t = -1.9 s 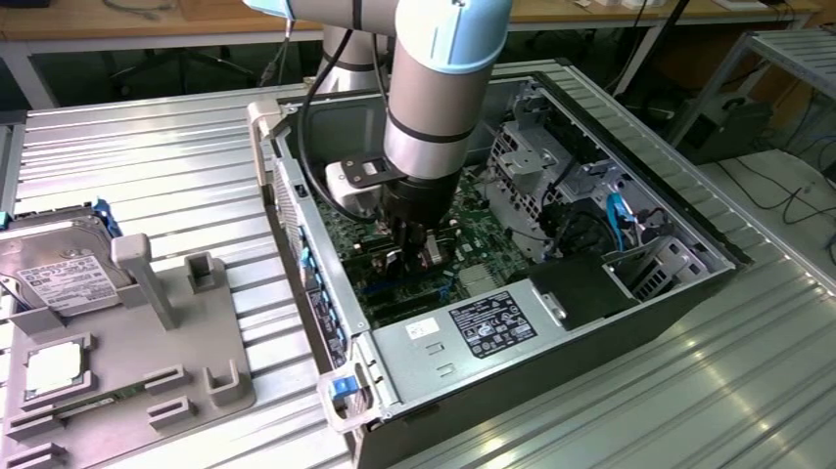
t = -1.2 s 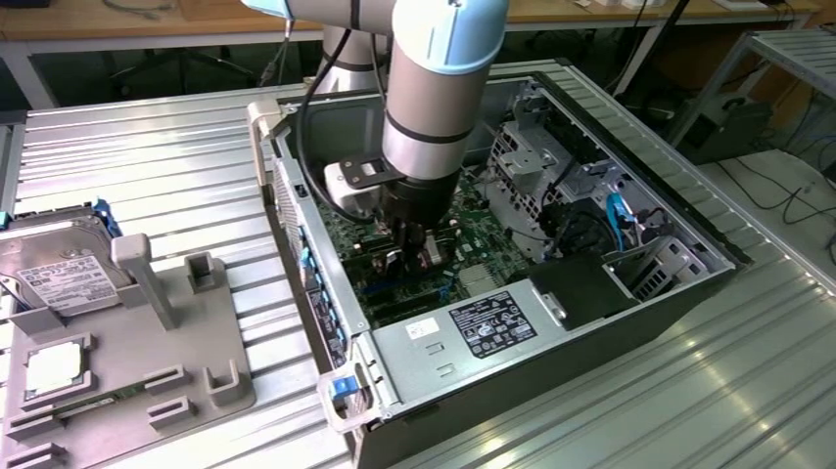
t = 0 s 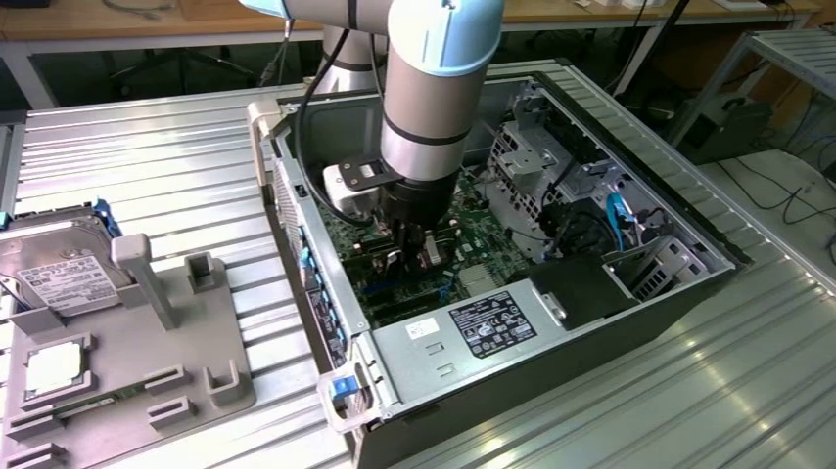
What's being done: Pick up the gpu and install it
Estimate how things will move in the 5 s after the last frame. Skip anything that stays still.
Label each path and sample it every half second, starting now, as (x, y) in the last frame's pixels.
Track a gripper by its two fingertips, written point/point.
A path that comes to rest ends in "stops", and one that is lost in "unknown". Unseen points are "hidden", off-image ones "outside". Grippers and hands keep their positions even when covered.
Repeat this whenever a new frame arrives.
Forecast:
gripper: (400, 261)/(405, 273) (400, 261)/(405, 273) (399, 262)/(405, 274) (399, 263)/(405, 275) (399, 263)/(405, 275) (398, 259)/(406, 276) (401, 248)/(409, 265) (404, 235)/(413, 252) (405, 236)/(412, 249) (408, 241)/(409, 243) (408, 242)/(409, 242)

